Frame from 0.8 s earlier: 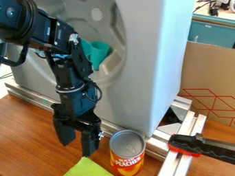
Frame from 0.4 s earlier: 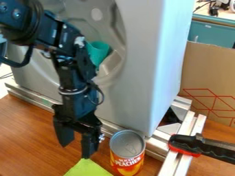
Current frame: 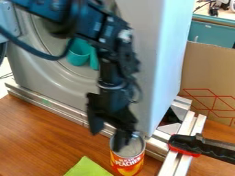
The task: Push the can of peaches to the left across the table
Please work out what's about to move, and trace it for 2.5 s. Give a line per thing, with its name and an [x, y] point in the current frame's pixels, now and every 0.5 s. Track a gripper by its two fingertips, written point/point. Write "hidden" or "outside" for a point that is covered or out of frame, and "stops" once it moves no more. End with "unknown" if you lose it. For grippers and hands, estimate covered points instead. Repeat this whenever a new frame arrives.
can of peaches: [127, 153] [127, 153] [127, 153] [124, 152] [106, 144] [95, 137]
black robot gripper: [97, 132]/[119, 149] [121, 144]/[146, 160] [146, 155]/[172, 172] [142, 164]/[169, 175] [111, 164]/[134, 175] [87, 154]/[109, 172]

